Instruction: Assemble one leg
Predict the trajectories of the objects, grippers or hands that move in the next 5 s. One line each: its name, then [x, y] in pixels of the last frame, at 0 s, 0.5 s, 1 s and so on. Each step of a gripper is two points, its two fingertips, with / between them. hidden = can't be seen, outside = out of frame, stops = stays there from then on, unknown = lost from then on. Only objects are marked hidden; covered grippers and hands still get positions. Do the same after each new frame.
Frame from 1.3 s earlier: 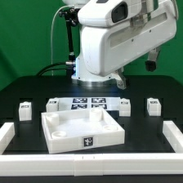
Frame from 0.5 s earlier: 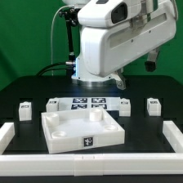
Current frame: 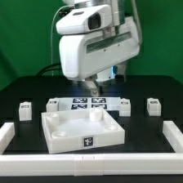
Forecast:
gripper: [96, 95]/[114, 86] [89, 99]/[105, 92] [89, 107]/[92, 101] [85, 108]/[89, 101] [90, 112]/[84, 105] [89, 113]/[82, 107] [80, 113]/[74, 107] [75, 122]/[70, 114] [74, 122]/[70, 116] [72, 119]/[72, 119] [72, 119]/[72, 119]

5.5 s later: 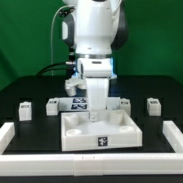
white square tabletop: [99, 130] [120, 134] [134, 136] [137, 137] [137, 139] stops
gripper: [91, 120]/[91, 119] [115, 123]/[115, 122] [122, 126]/[122, 126] [127, 126]/[127, 126] [127, 126]/[127, 126] [129, 130]/[125, 123] [129, 130]/[125, 122] [132, 107]/[129, 102] [128, 108]/[132, 103] [126, 104]/[147, 101] [143, 100]/[168, 98]

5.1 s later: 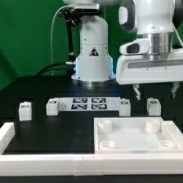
white table leg with tags: [154, 107] [154, 107] [154, 107] [154, 107] [154, 107] [154, 107] [154, 107] [154, 107] [152, 107] [147, 83] [152, 84]
gripper: [145, 100]/[170, 98] [142, 99]/[166, 98] [138, 98]/[162, 98] [141, 99]/[164, 100] [142, 101]/[165, 102] [141, 101]/[163, 103] [141, 104]/[164, 105] [148, 104]/[158, 105] [146, 104]/[156, 104] [141, 80]/[152, 81] [145, 82]/[156, 82]

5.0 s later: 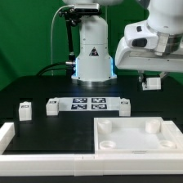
white table leg with tags: [152, 84] [153, 83] [159, 83] [159, 84] [159, 93] [156, 99] [163, 107] [167, 113] [170, 118] [170, 122] [170, 125]
gripper: [145, 82]/[156, 82] [146, 82]/[158, 81] [154, 81]/[166, 79] [150, 83]/[162, 82] [150, 91]/[163, 90] [147, 97]/[161, 96] [153, 106]/[167, 105] [159, 110]/[173, 109] [160, 117]/[174, 116] [161, 120]/[175, 119] [160, 123]/[174, 122]

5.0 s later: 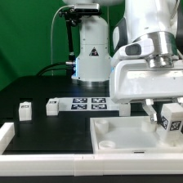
gripper: [160, 123]/[174, 122] [156, 124]/[170, 124] [149, 127]/[176, 125] [147, 127]/[178, 125] [145, 121]/[177, 118] [152, 120]/outside [152, 122]/outside [161, 121]/[176, 119] [161, 120]/[177, 120] [162, 118]/[175, 122] [163, 117]/[175, 124]

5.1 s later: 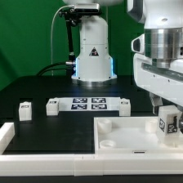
gripper: [161, 116]/[178, 125] [155, 117]/outside [151, 121]/outside [151, 122]/outside [159, 121]/[176, 122] [161, 119]/[173, 123] [163, 119]/[175, 125] [155, 120]/outside [151, 123]/outside [153, 124]/outside [161, 123]/[178, 123]

